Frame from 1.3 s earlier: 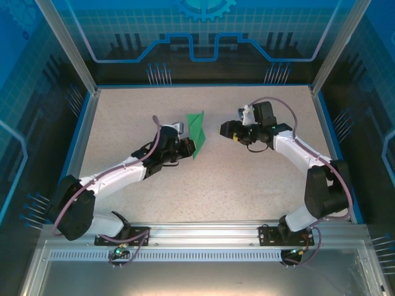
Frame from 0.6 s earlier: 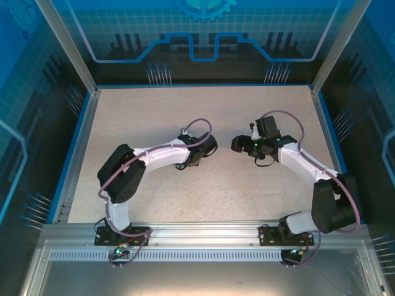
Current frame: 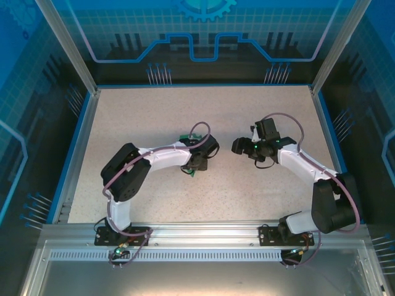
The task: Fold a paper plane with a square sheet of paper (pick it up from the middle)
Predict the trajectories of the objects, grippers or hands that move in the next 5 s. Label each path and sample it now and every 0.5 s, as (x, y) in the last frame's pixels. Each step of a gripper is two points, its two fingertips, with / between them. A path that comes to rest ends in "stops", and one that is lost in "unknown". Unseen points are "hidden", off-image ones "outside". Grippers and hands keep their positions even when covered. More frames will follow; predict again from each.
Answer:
robot's left gripper: (189, 164)/(199, 165) (175, 156)/(191, 151) (154, 167)/(169, 156) (166, 166)/(179, 155) (177, 164)/(186, 157) (182, 161)/(189, 155) (187, 157)/(190, 154) (191, 155)/(192, 155) (188, 161)/(189, 160) stops
robot's right gripper: (234, 149)/(248, 154) (206, 150)/(220, 149) (181, 158)/(188, 156) (192, 161)/(199, 160) (197, 163)/(202, 162) (200, 162)/(202, 162) (201, 161)/(202, 162) (207, 153)/(216, 152) (206, 165)/(215, 158) (194, 173)/(199, 165) (193, 168)/(195, 165)

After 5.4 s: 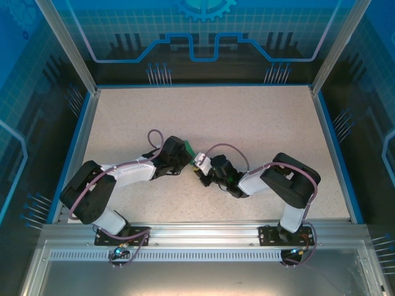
robot's left gripper: (185, 161)/(188, 158) (182, 159)/(183, 157) (184, 159)/(184, 158) (183, 158)/(184, 157) (174, 157)/(182, 148) (171, 158)/(180, 150) (179, 157)/(185, 152) (184, 156)/(189, 153) (185, 156)/(190, 153) stops
robot's right gripper: (195, 168)/(195, 168) (196, 171)/(197, 171) (191, 169)/(195, 162) (190, 165)/(192, 163) (194, 159)/(194, 159) (195, 157)/(195, 157) stops

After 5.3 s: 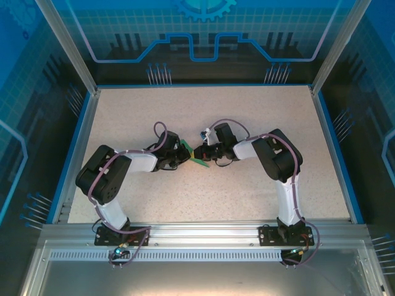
robot's right gripper: (192, 157)/(192, 157) (193, 156)/(193, 157) (196, 158)/(199, 159) (199, 161)/(200, 161) (200, 162)/(202, 162) (203, 164)/(204, 164) (206, 166)/(208, 166) (208, 166)/(210, 166) (201, 159)/(203, 159) (201, 163)/(202, 163) (204, 165)/(205, 165)

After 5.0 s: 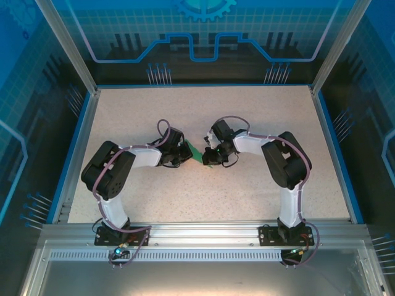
robot's left gripper: (190, 156)/(190, 155) (190, 156)/(190, 155) (190, 156)/(190, 155) (190, 156)/(190, 155) (187, 153)/(188, 152) (181, 150)/(182, 149) (175, 148)/(176, 147) (170, 137)/(172, 136) (196, 151)/(198, 150) (202, 157)/(202, 157) (200, 159)/(200, 159)
robot's right gripper: (205, 165)/(205, 165) (213, 168)/(214, 168) (206, 160)/(207, 160) (205, 165)/(206, 165) stops

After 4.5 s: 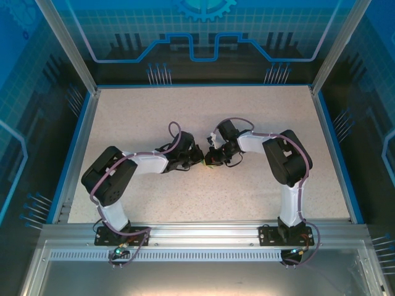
robot's left gripper: (202, 157)/(202, 157) (200, 159)/(200, 159) (194, 156)/(195, 156) (180, 149)/(180, 149) (162, 147)/(163, 146) (156, 141)/(168, 134) (173, 144)/(193, 138) (188, 147)/(203, 145) (186, 150)/(198, 149) (185, 156)/(193, 154) (185, 151)/(196, 148)
robot's right gripper: (206, 166)/(206, 166) (206, 166)/(206, 166) (206, 166)/(206, 166) (206, 166)/(206, 166) (206, 165)/(206, 165) (208, 145)/(216, 144) (230, 150)/(242, 151) (234, 152)/(248, 153) stops

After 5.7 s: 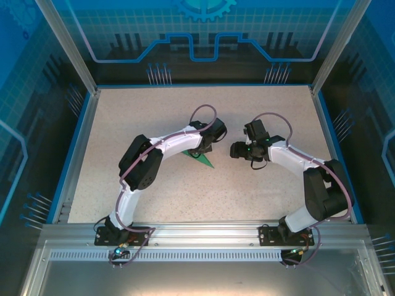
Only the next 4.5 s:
green folded paper plane: (193, 152) (193, 150) (204, 142) (215, 147) (212, 157) (209, 158) stops
robot's left gripper: (191, 149)/(197, 148) (190, 149)/(190, 149) (195, 137)/(196, 137) (206, 143)/(207, 143) (204, 154)/(204, 154) (200, 157)/(201, 157) (200, 157)/(201, 157) (200, 158)/(200, 157) (198, 159)/(198, 159) (195, 161)/(198, 159)
robot's right gripper: (234, 153)/(248, 155) (234, 153)/(248, 156) (232, 154)/(252, 157) (238, 145)/(257, 149) (225, 150)/(236, 151) (214, 156)/(223, 157) (211, 157)/(222, 158) (212, 157)/(222, 158) (218, 157)/(222, 158) (218, 159)/(218, 159)

